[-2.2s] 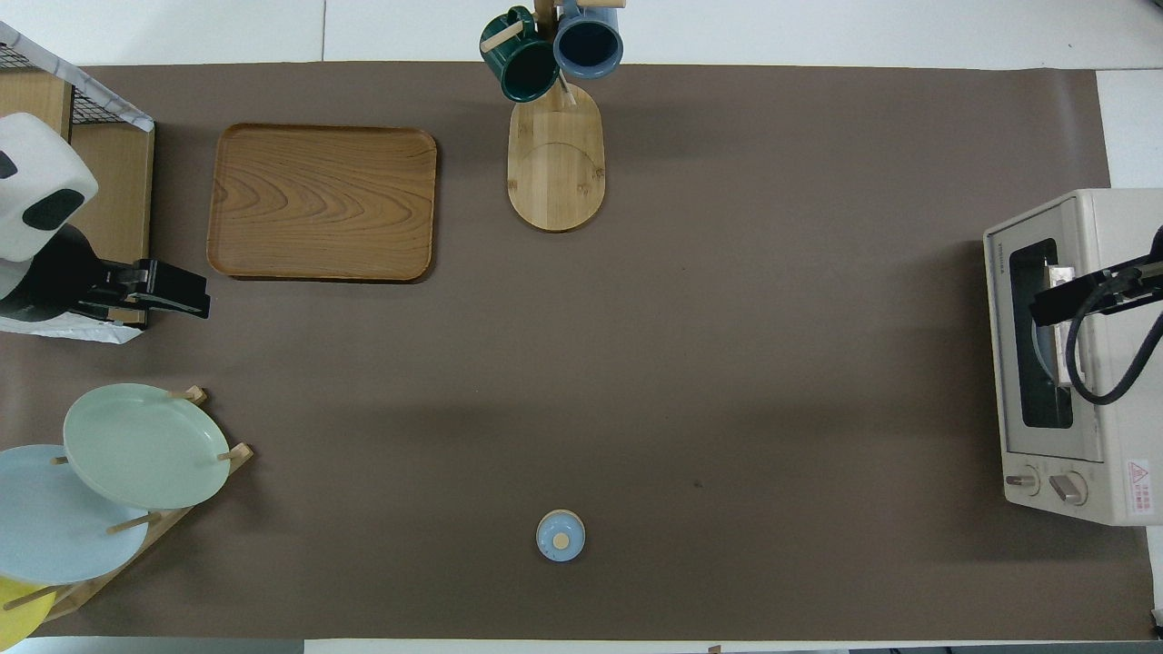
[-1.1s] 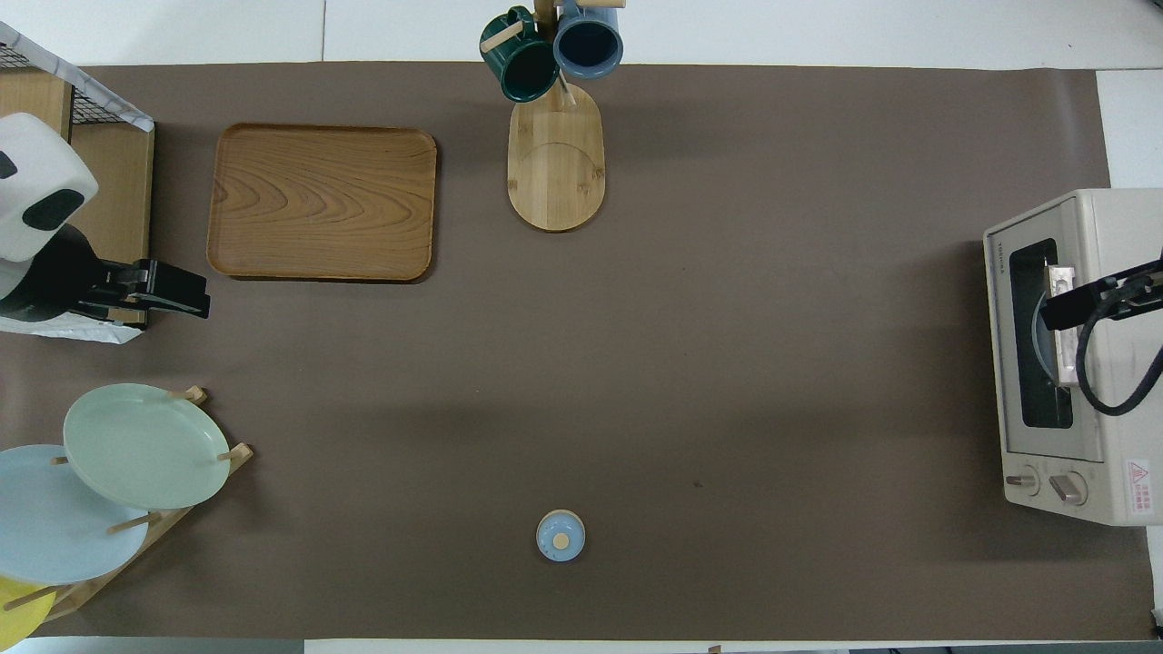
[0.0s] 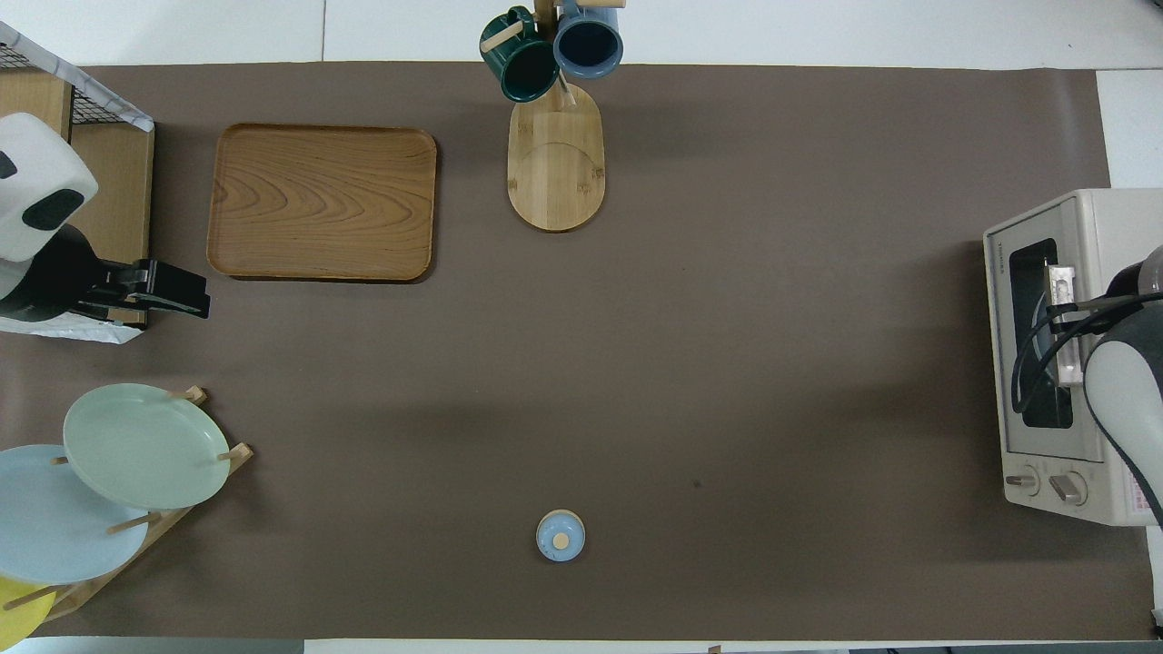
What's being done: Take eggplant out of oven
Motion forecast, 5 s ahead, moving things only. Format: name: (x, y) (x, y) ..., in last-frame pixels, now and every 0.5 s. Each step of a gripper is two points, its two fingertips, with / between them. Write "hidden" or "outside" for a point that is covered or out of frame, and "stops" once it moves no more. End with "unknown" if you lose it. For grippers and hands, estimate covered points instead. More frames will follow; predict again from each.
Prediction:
toaster oven door: (1045, 329) (1044, 329) (1035, 329) (1004, 331) (970, 334) (945, 339) stops
robot's right gripper: (1074, 325)/(1073, 325) (1070, 326)/(1069, 327) (1054, 326)/(1053, 326) (967, 328)/(967, 328) (897, 328)/(897, 328) (873, 331)/(873, 331) (860, 333)/(860, 334) (867, 316)/(861, 316) (972, 319)/(931, 324) (967, 335)/(940, 338) (945, 333)/(943, 334)

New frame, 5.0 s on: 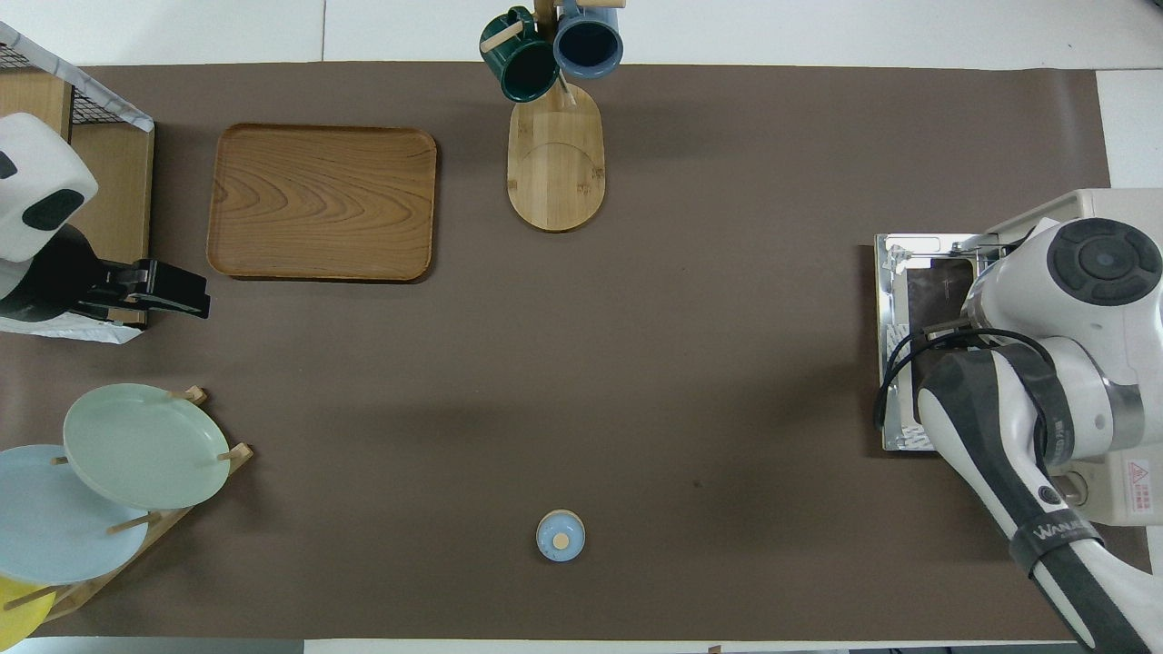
toaster oven door: (938, 342) (938, 342) (938, 342) (938, 342) (938, 342) (938, 342) (938, 342) (938, 342) (938, 342) (948, 340) (993, 334)
light blue plate: hidden (834, 320) (693, 334) (592, 342) stops
dark purple eggplant: hidden hidden (692, 328) (609, 347) (614, 363) hidden (583, 360) stops
robot's left gripper: (197, 304)/(101, 305) (197, 304)/(101, 305) (197, 304)/(101, 305) (197, 304)/(101, 305) (197, 304)/(101, 305) (200, 293)/(105, 293) (341, 287)/(258, 286) (541, 309)/(470, 307) (608, 339)/(543, 336) (623, 355)/(560, 353) (618, 358)/(564, 357)
robot's right gripper: (942, 332)/(940, 333) (749, 341)/(747, 341) (559, 348)/(557, 348) (524, 352)/(523, 352) (538, 334)/(506, 336) (665, 295)/(661, 296) (775, 316)/(775, 316) (843, 328)/(843, 328) (862, 332)/(861, 332) (876, 330)/(876, 330) (986, 315)/(985, 315)

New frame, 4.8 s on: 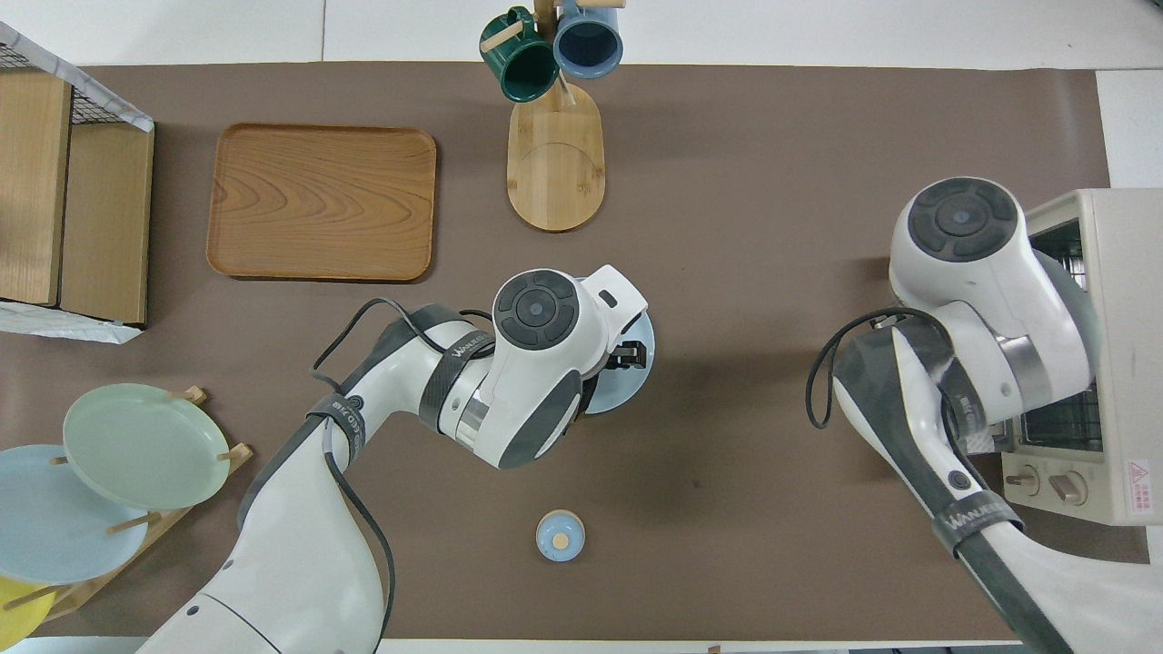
toaster oven door: (967, 336) (1034, 329) (1045, 329) stops
dark purple eggplant: (583, 360) (588, 360) (454, 257) (328, 202) (300, 182) (303, 190) stops
robot's left gripper: (622, 357)/(559, 356) (600, 354)/(577, 354) (479, 252)/(454, 257) (303, 195)/(280, 199) (314, 177)/(292, 180) (317, 185)/(296, 187) (333, 180)/(272, 186) (289, 170)/(217, 175) (195, 209)/(100, 216) (187, 288)/(87, 297) (200, 278)/(105, 287)
robot's right gripper: (921, 321)/(921, 322) (1049, 320)/(1049, 320) (1073, 309)/(1020, 322) (1078, 301)/(988, 322) (1086, 297)/(993, 314) (1092, 291)/(998, 307) stops

